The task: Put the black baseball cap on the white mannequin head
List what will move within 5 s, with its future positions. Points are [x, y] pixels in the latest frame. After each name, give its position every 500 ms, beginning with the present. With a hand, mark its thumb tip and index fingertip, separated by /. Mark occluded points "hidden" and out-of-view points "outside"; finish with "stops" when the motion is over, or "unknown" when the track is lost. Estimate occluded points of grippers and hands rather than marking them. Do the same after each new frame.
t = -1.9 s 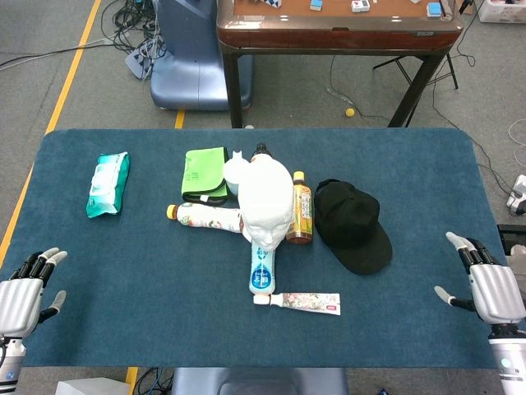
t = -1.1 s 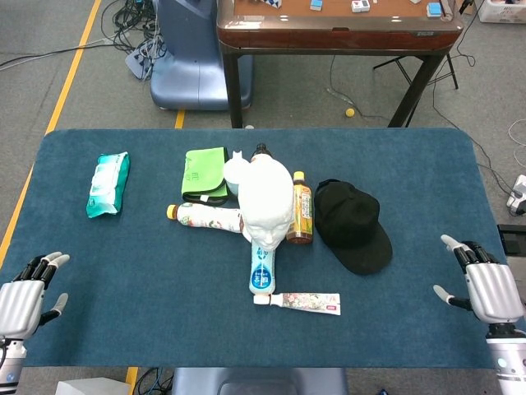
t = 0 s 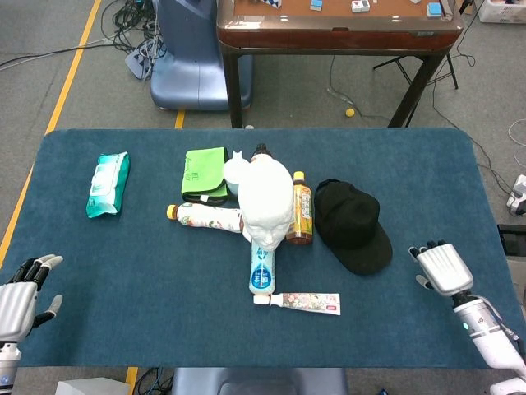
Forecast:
black baseball cap: [353, 226] [353, 226] [353, 226] [353, 226] [353, 226] [353, 226] [353, 226] [351, 225] [348, 220] [342, 209] [335, 203]
left robot hand: [59, 296]/[62, 258] [59, 297]/[61, 259] [59, 297]/[60, 260] [60, 298]/[62, 262] [61, 299]/[63, 265] [61, 300]/[64, 269] [62, 301]/[65, 273] [62, 301]/[66, 276] stops
right robot hand: [417, 277]/[413, 256] [396, 270]/[391, 252] [389, 271]/[383, 253] [388, 271]/[381, 254] [384, 270]/[377, 255] [382, 268]/[375, 257] [381, 264]/[374, 254] [380, 257]/[373, 246] [379, 250]/[373, 238] [374, 235]/[368, 221] [365, 225]/[357, 210]

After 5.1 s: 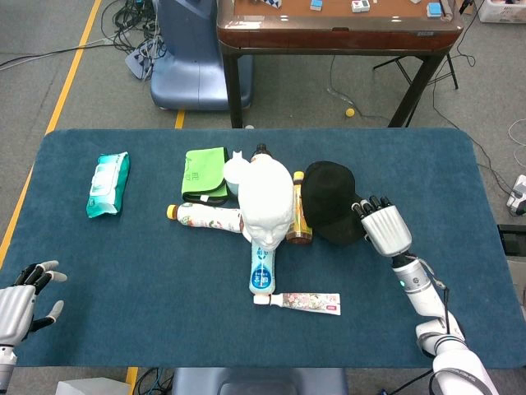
black baseball cap: [334, 202] [335, 193] [339, 188] [339, 176] [327, 162] [319, 150] [306, 141] [284, 158] [283, 190] [287, 203] [285, 203]
right robot hand: [362, 224]/[354, 207] [367, 223]/[359, 209] [368, 221]/[361, 207] [365, 210]/[359, 196] [353, 198]/[347, 184] [345, 187]/[339, 173] [336, 180]/[328, 165] [317, 196]/[309, 182] [319, 228]/[311, 214] [325, 243]/[319, 231] [323, 240]/[316, 228]

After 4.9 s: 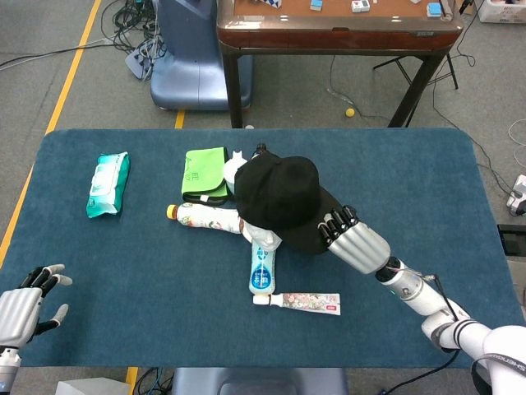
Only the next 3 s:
black baseball cap: [286, 202] [279, 209] stops
left robot hand: [67, 305]/[71, 282] [67, 306]/[71, 282] [67, 306]/[72, 282] [67, 306]/[72, 282] [69, 306]/[74, 283] [69, 302]/[75, 278] [60, 293]/[67, 270]
right robot hand: [326, 238]/[320, 226] [312, 248]/[303, 237] [308, 253]/[291, 231] [315, 256]/[293, 226] [342, 257]/[323, 225] [415, 263]/[396, 220] [479, 281]/[476, 230]

